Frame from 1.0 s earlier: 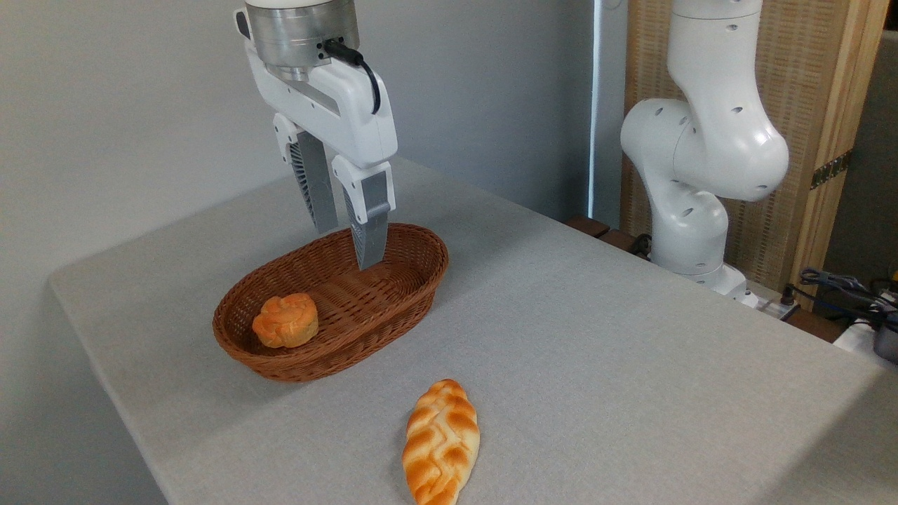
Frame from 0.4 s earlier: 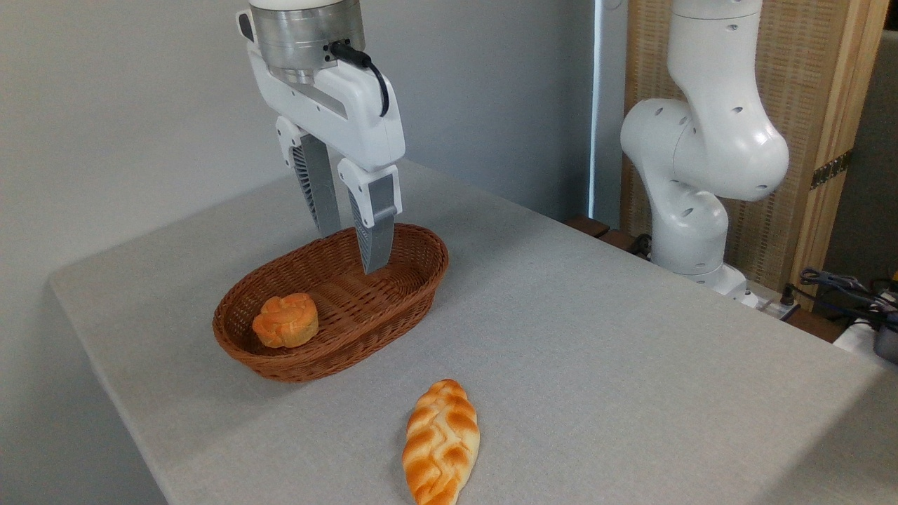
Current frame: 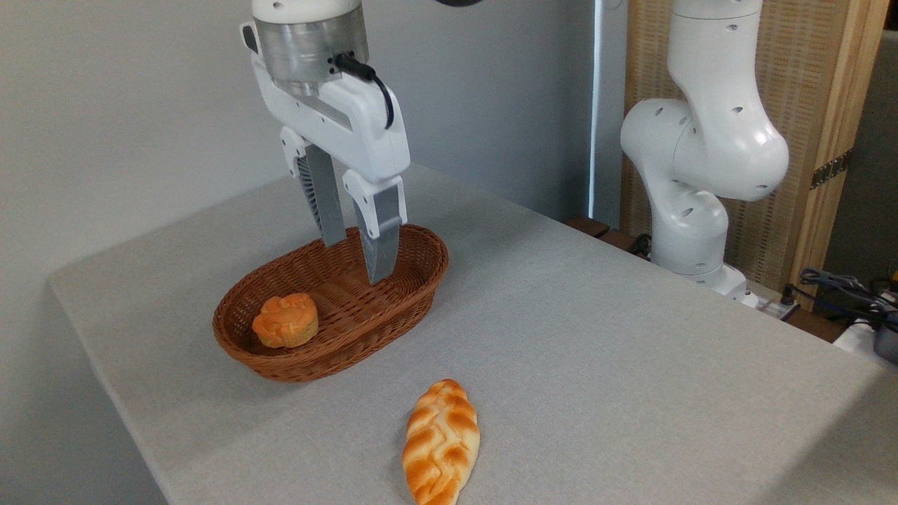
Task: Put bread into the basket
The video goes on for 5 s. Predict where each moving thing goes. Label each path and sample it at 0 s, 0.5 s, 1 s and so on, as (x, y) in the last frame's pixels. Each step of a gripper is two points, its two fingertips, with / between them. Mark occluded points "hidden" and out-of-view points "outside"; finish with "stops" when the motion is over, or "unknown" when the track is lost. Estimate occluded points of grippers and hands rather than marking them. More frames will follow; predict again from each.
braided bread loaf: (441, 445) (441, 445) (441, 445) (437, 445) (433, 446) (429, 446) (396, 376) (333, 258) (362, 293) (344, 293) (344, 293)
robot gripper: (334, 244)/(379, 281) (355, 351)/(408, 390) (411, 394)/(473, 431) (414, 402)/(469, 434) (418, 409)/(464, 438) (421, 417)/(460, 442) (394, 343)/(426, 364) (338, 236)/(355, 257) (358, 247)/(373, 268) (335, 238)/(362, 267) (313, 237)/(356, 269)

